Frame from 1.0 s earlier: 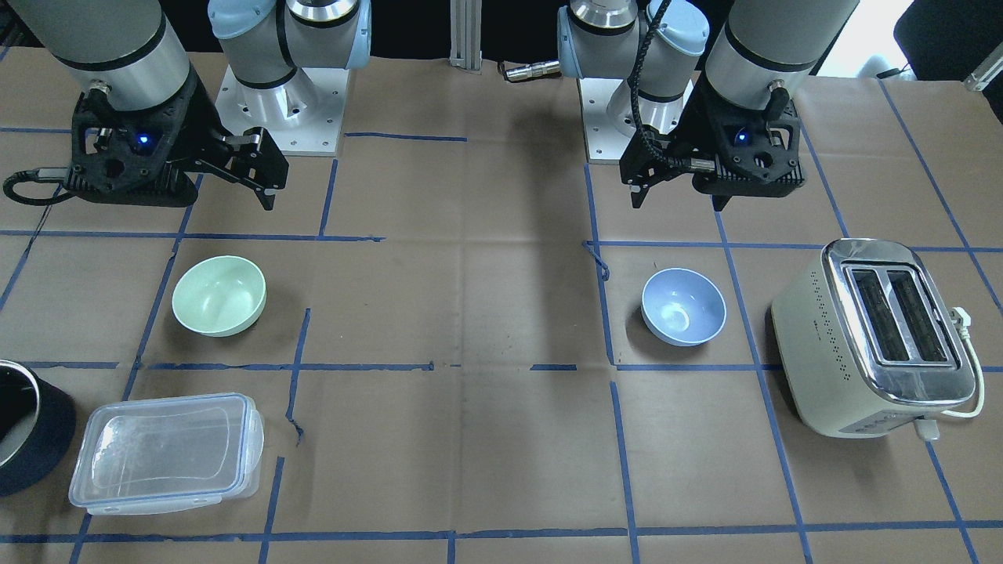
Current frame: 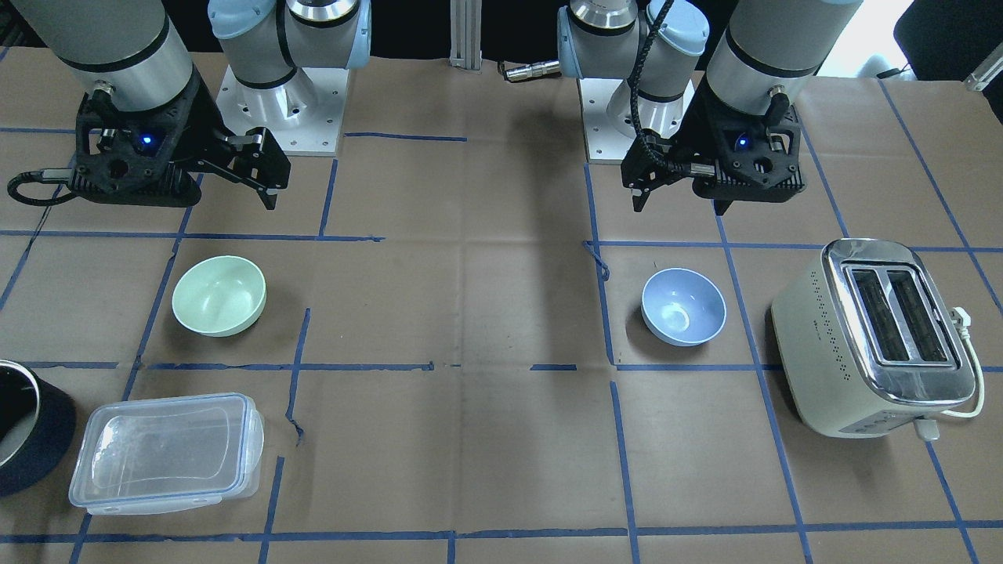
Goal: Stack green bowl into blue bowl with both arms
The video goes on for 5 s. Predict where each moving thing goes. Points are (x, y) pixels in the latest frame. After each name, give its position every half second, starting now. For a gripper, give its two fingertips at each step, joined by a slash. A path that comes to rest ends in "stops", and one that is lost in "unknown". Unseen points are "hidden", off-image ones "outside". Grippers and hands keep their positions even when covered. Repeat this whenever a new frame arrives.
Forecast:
green bowl: (219, 296) (219, 296) (219, 296) (219, 296) (219, 296) (219, 296) (212, 296) (203, 296) (194, 296) (240, 295) (308, 293)
blue bowl: (683, 307) (683, 307) (683, 307) (680, 312) (676, 317) (673, 322) (614, 333) (544, 345) (474, 357) (454, 360) (454, 360)
robot's left gripper: (714, 211)/(640, 207) (709, 220)/(637, 215) (696, 271)/(636, 268) (667, 308)/(616, 306) (653, 317)/(625, 315) (628, 320)/(625, 320) (527, 337)/(523, 337) (429, 343)/(426, 342) (428, 345)/(409, 339) (521, 287)/(456, 271) (644, 217)/(569, 209)
robot's right gripper: (270, 203)/(187, 199) (221, 210)/(137, 209) (137, 221)/(54, 223) (124, 255)/(54, 258) (186, 278)/(128, 275) (209, 283)/(156, 280) (200, 288)/(164, 285) (177, 290)/(174, 290) (144, 291)/(142, 291) (100, 267)/(98, 267) (170, 270)/(167, 270)

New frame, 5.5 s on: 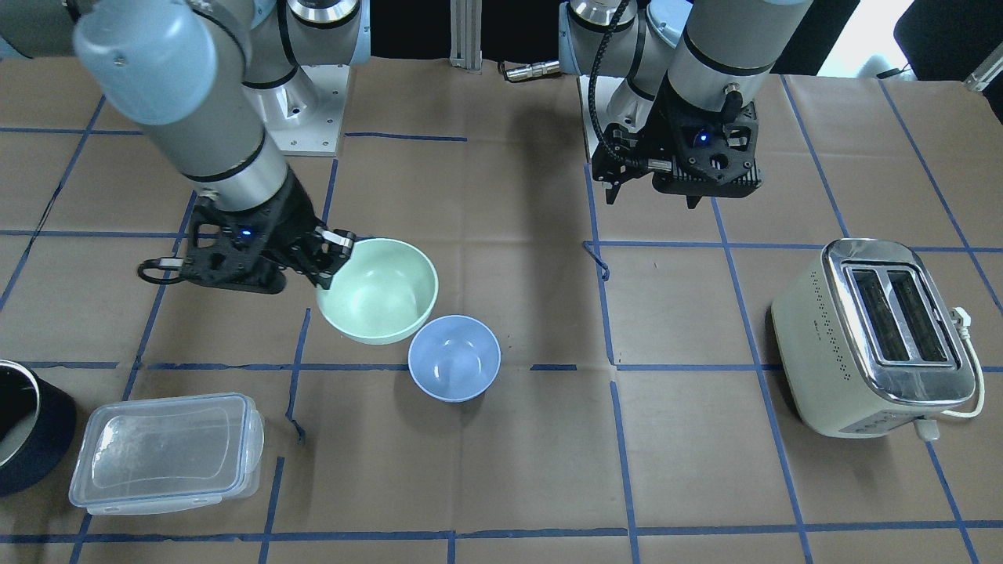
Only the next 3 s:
green bowl: (378, 291) (416, 316) (455, 341) (455, 348) stops
robot's right gripper: (324, 281)/(322, 280) (410, 304)/(407, 304) (413, 330)/(411, 329) (411, 331)/(407, 331) (420, 346)/(376, 339) (373, 306)/(305, 296) (285, 218)/(209, 211)

